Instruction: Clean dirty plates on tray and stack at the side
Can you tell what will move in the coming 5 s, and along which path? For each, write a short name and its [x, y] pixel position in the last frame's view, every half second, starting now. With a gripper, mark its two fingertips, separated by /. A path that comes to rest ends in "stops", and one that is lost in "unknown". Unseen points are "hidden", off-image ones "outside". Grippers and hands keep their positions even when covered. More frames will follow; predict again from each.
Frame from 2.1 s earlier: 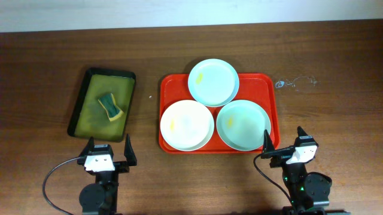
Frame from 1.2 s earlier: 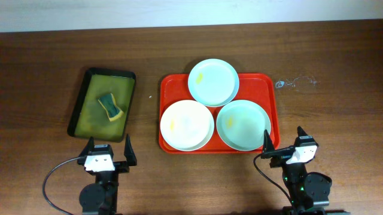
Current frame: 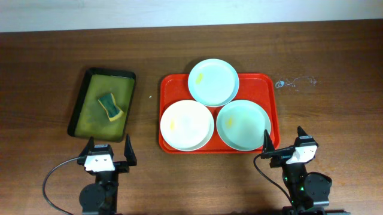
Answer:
green and yellow sponge: [111, 107] [111, 107] [111, 107] [111, 107] [111, 107] [111, 107] [111, 107] [113, 99] [117, 83] [167, 88] [177, 104]
robot's left gripper: [94, 137]/[126, 135] [94, 137]/[126, 135] [93, 137]/[126, 134] [98, 126]/[138, 138] [99, 70]/[133, 74] [89, 96]/[112, 79] [105, 113]/[119, 102] [112, 109]/[112, 109] [103, 91]/[103, 91] [161, 85]/[161, 85] [180, 115]/[199, 116]

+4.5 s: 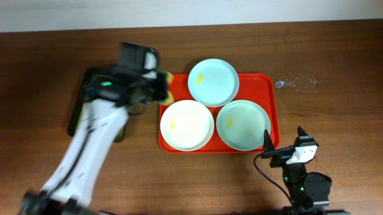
green and yellow sponge: [167, 88] [177, 104] [185, 117] [185, 117] [184, 117] [185, 118] [188, 118] [189, 119] [188, 119] [170, 115] [164, 113]
robot's left gripper: [161, 85]/[161, 85] [180, 115]/[199, 116] [95, 97]/[124, 85] [96, 99]/[125, 87] [99, 98]/[129, 86] [106, 97]/[132, 87] [160, 105]/[172, 103] [179, 117]/[191, 117] [180, 116]/[193, 118] [181, 122]/[181, 122] [177, 123]/[177, 123]
robot's right gripper: [269, 127]/[298, 127] [269, 127]/[298, 127] [268, 124]/[297, 121] [242, 95]/[265, 70] [207, 107]/[220, 107] [207, 113]/[217, 111] [209, 118]/[212, 117] stops

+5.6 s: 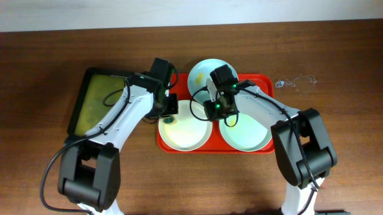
green and yellow sponge: [168, 113] [164, 114] [123, 103] [107, 103] [107, 103] [107, 103] [107, 103] [135, 100] [183, 103] [186, 107] [186, 105]
white plate: [186, 125] [187, 125] [193, 101] [196, 90] [266, 79] [311, 74] [308, 79] [306, 82] stops
light blue plate: [213, 82] [213, 82] [215, 80] [215, 80] [215, 80] [212, 85] [206, 92] [199, 102] [194, 110] stops
robot's left gripper: [167, 113]/[167, 113] [163, 125]/[163, 125] [103, 100]/[103, 100] [102, 102]/[102, 102] [101, 104]/[101, 104] [102, 104]/[102, 104] [102, 105]/[102, 105] [130, 95]/[130, 95] [195, 105]/[195, 105] [178, 95]/[178, 95] [168, 108]/[168, 108]
robot's right gripper: [209, 116]/[212, 116] [211, 117]/[211, 117] [215, 80]/[215, 80] [187, 81]/[187, 81] [308, 61]/[308, 61] [311, 69]/[325, 80] [229, 82]/[246, 80] [222, 101]/[222, 101] [217, 103]/[217, 103] stops

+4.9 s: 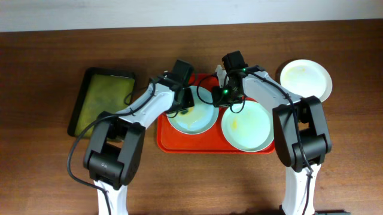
green and yellow sponge: [185, 103] [188, 111] [162, 98] [117, 98] stops
light blue plate: [193, 110] [191, 110] [192, 109] [204, 75] [254, 66] [301, 64] [306, 79] stops
light green plate: [248, 126] [248, 126] [248, 126] [248, 126] [248, 126] [248, 126] [248, 126] [248, 126] [248, 126] [244, 123] [229, 119]
robot's left gripper: [182, 105]/[182, 105] [192, 113]/[192, 113] [155, 102]/[155, 102] [113, 98]/[113, 98] stops
robot's right gripper: [215, 105]/[215, 105] [214, 104]/[214, 104] [214, 104]/[214, 104] [219, 58]/[219, 58] [212, 59]/[212, 59] [329, 74]/[329, 74] [312, 82]/[319, 90] [262, 109]/[291, 120] [270, 131]/[283, 140] [262, 136]/[272, 142] [257, 124]/[270, 129]

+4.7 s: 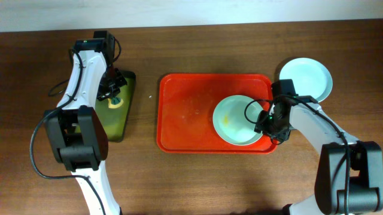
green and yellow sponge: [115, 97] [115, 97] [140, 95] [182, 103] [190, 108] [185, 113] [138, 105] [102, 107] [101, 111] stops
light green plate: [239, 120] [221, 119] [213, 118] [209, 116] [204, 115] [203, 116] [202, 117] [210, 114] [202, 85] [217, 75] [259, 77]
robot's left gripper: [113, 97]/[113, 97] [113, 97]/[113, 97] [131, 92]/[131, 92] [190, 103]/[190, 103] [196, 114]/[196, 114] [199, 114]/[199, 114] [152, 95]/[152, 95] [96, 111]/[107, 101] [93, 116]/[115, 98] stops
robot's right gripper: [259, 131]/[272, 137] [254, 117]/[265, 122] [235, 113]/[244, 115] [233, 119]/[233, 119] [232, 119]/[232, 119] [230, 120]/[230, 120] [228, 121]/[228, 121] [231, 123]/[231, 123] [219, 65]/[219, 65] [216, 70]/[216, 70] [319, 76]/[319, 76]

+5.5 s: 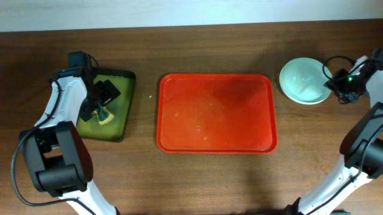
robot's left gripper: [93, 115]/[115, 97] [98, 109]/[118, 91] [99, 108]/[119, 90] [99, 108]/[119, 90] [99, 108]/[120, 90] [99, 108]/[119, 90] [100, 114]/[121, 95] [87, 136]/[122, 133] [91, 137]/[123, 133] stops
robot's right gripper: [322, 83]/[331, 91] [246, 83]/[276, 84] [223, 100]/[253, 95] [253, 99]/[288, 90] [255, 134]/[285, 123] [269, 127]/[299, 126] stops

